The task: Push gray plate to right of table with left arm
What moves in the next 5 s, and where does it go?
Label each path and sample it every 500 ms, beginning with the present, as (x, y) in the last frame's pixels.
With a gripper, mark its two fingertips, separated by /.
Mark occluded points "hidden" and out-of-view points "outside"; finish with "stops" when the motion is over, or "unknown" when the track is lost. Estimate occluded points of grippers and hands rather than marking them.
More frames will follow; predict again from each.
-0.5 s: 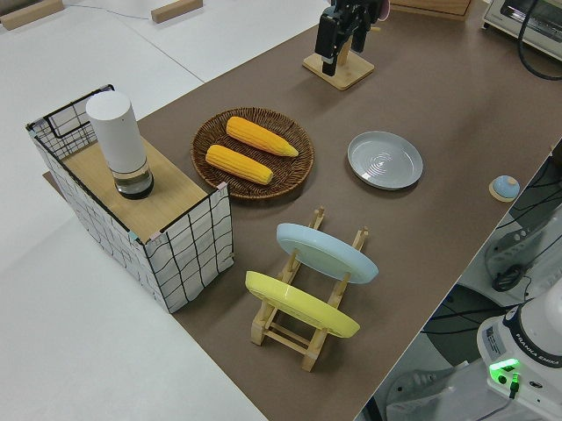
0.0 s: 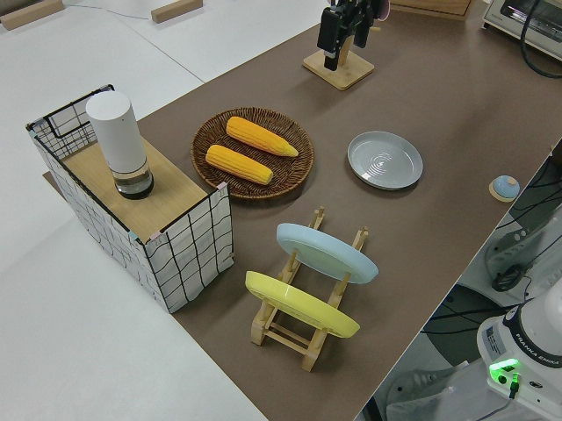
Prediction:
gray plate: (385, 160) (385, 160) (385, 160) (385, 160) (385, 160) (385, 160) (385, 160) (390, 153) (400, 139) (419, 124) (442, 108)
black robot gripper: (331, 69)/(360, 46) (334, 88)/(362, 64) (337, 107)/(363, 82) (344, 136)/(370, 111) (352, 168)/(376, 141) (360, 196)/(382, 171) (366, 189)/(375, 178) (375, 179)/(378, 175) (389, 164)/(392, 160) (410, 147)/(412, 144) (435, 129)/(437, 126)

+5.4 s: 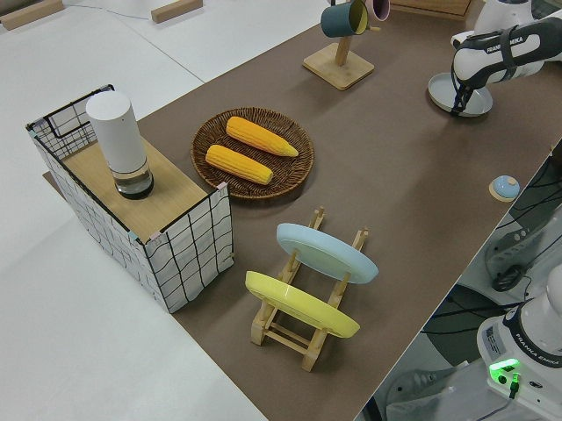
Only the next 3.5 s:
gray plate: (460, 95) (473, 89) (477, 88) stops
black robot gripper: (455, 115)/(457, 112) (467, 110)/(469, 108) (470, 111)/(477, 101) (460, 110)/(474, 92) (437, 98)/(453, 78) (413, 86)/(432, 64) (389, 75)/(411, 53) (366, 64)/(390, 45)

